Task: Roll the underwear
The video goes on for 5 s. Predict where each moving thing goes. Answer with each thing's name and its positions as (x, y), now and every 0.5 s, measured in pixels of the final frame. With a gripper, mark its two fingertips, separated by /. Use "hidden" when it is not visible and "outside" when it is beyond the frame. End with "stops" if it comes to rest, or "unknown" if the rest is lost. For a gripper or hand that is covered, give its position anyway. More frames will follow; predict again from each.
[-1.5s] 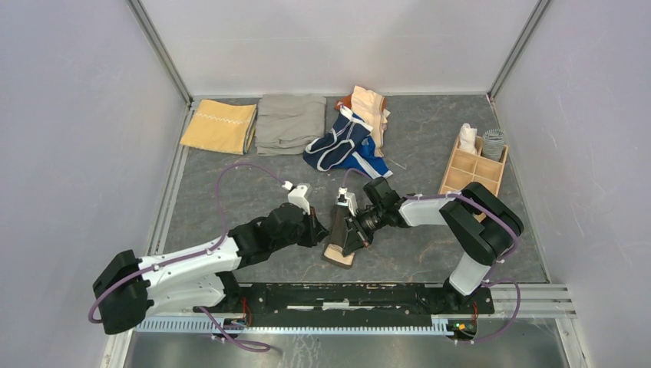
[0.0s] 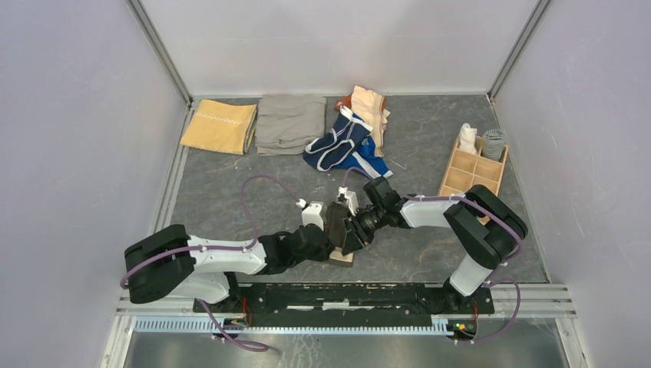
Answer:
dark olive underwear with beige waistband: (340, 235) (338, 235) (337, 236) (337, 236) (337, 236) (337, 236) (336, 236) (331, 237) (321, 242) (322, 245) (326, 245)
robot's left gripper: (333, 247)/(333, 247) (329, 249)/(329, 249) (329, 250)/(329, 250) (330, 249)/(330, 249) (331, 249)/(331, 249) (331, 249)/(331, 249) (331, 249)/(331, 249) (330, 249)/(330, 249) (318, 254)/(318, 254) (306, 250)/(306, 250) (302, 244)/(302, 244)
robot's right gripper: (343, 252)/(344, 249) (347, 234)/(354, 222) (356, 249)/(363, 228) (350, 274)/(351, 254) (346, 271)/(345, 255) (343, 270)/(342, 256) (343, 264)/(342, 256) (341, 262)/(340, 259) (333, 265)/(332, 262) stops

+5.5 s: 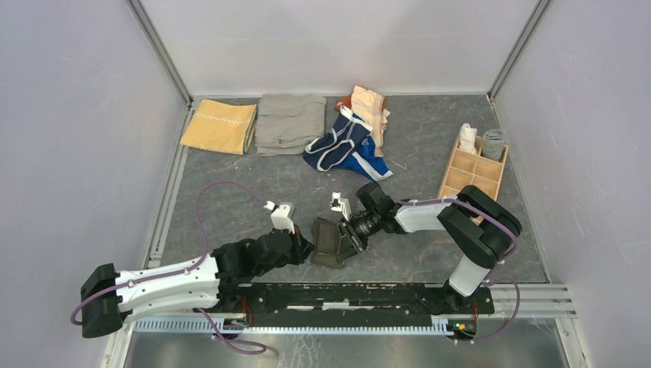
robot's left gripper: (314, 246)/(314, 246) (322, 249)/(322, 249) (329, 250)/(329, 250) (328, 253)/(328, 253) (326, 250)/(326, 250) (323, 249)/(323, 249) (323, 247)/(323, 247) stops
robot's right gripper: (337, 260)/(337, 259) (337, 256)/(338, 255) (337, 255)/(338, 255) (337, 255)/(338, 254) (337, 250)/(339, 248) (350, 242)/(357, 229) (343, 258)/(346, 238) (334, 269)/(332, 250) (326, 264)/(323, 248) (325, 259)/(322, 244) (326, 254)/(325, 246)

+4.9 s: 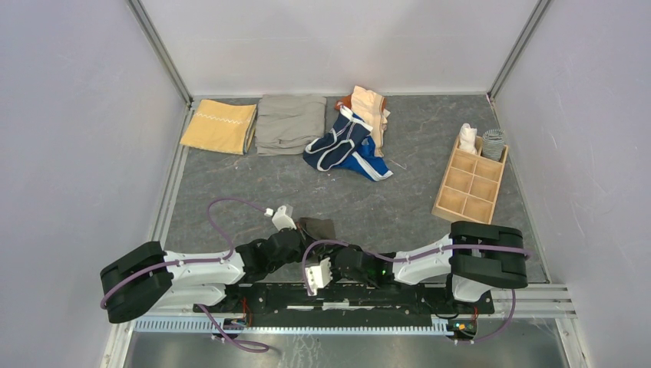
dark olive underwear with beige waistband: (316, 238) (315, 238) (318, 247) (316, 259) (318, 266) (322, 267) (326, 265) (325, 257) stops
robot's left gripper: (321, 245)/(321, 245) (320, 243)/(320, 243) (301, 237)/(301, 237) (296, 240)/(296, 240) (299, 251)/(299, 251) (311, 249)/(311, 249) (320, 243)/(320, 243) (315, 231)/(315, 231) (330, 252)/(330, 252) (326, 254)/(326, 254) (322, 251)/(322, 251)
robot's right gripper: (326, 255)/(324, 246) (325, 249)/(325, 249) (333, 257)/(333, 257) (329, 278)/(329, 277) (330, 279)/(330, 279) (330, 276)/(330, 276) (331, 268)/(331, 268) (331, 259)/(331, 259) (331, 258)/(332, 257) (332, 257)/(332, 257) (331, 254)/(333, 252)

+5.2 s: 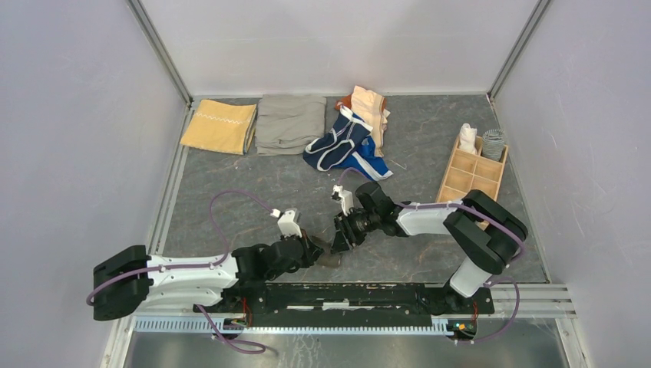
robot's left gripper: (321, 250)/(321, 250) (318, 247)/(318, 247) (319, 244)/(319, 244) (320, 241)/(320, 241) (321, 240)/(321, 240) (325, 238)/(325, 238) (334, 236)/(334, 236) (322, 236)/(322, 236) (320, 246)/(320, 246) stops
robot's right gripper: (331, 250)/(336, 246) (338, 241)/(345, 230) (341, 250)/(346, 228) (334, 262)/(334, 239) (329, 258)/(328, 240) (329, 254)/(332, 241) (326, 259)/(334, 247) (324, 262)/(332, 251) stops

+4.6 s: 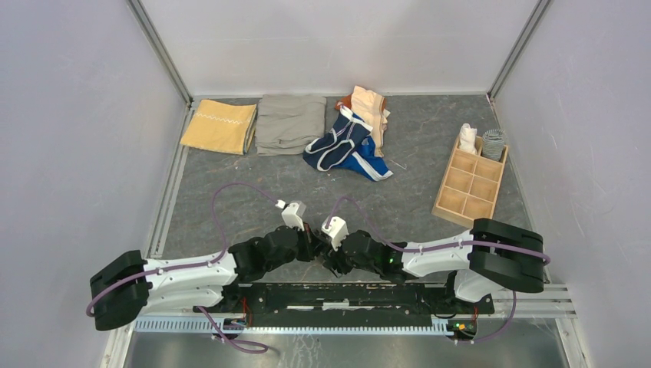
dark olive underwear with beige waistband: (325, 250) (322, 250) (317, 249) (317, 249) (319, 250) (319, 250) (320, 250) (330, 232) (374, 194) (436, 150) hidden
robot's left gripper: (327, 244)/(327, 244) (322, 246)/(322, 246) (316, 245)/(316, 245) (315, 245)/(315, 245) (315, 245)/(315, 245) (315, 246)/(315, 246) (315, 244)/(315, 244) (305, 223)/(311, 222) (296, 235)/(308, 233) (300, 235)/(312, 234) (308, 230)/(319, 230)
robot's right gripper: (323, 264)/(331, 252) (324, 269)/(334, 253) (322, 265)/(333, 240) (323, 256)/(329, 234) (320, 256)/(323, 236) (319, 255)/(319, 243) (320, 246)/(320, 246) (333, 243)/(333, 243) (369, 192)/(369, 192) (448, 150)/(448, 150) (468, 152)/(468, 152)

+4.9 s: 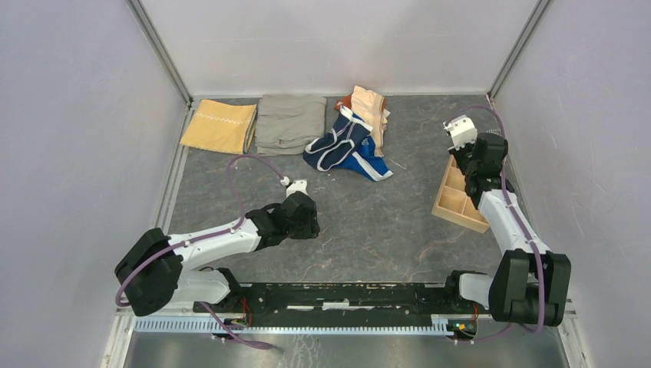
wooden compartment box: (471, 183) (471, 183) (471, 183) (471, 183) (470, 180) (468, 177) (460, 170) (441, 162) stops
grey striped rolled cloth: (493, 144) (493, 144) hidden hidden hidden hidden (484, 133) (471, 128) hidden hidden (469, 130)
robot's right gripper: (468, 153)/(468, 153) (474, 157)/(474, 157) (477, 142)/(477, 142) (471, 148)/(471, 148) (470, 148)/(470, 148) (467, 147)/(467, 147) (453, 142)/(453, 142) (439, 136)/(439, 136) stops

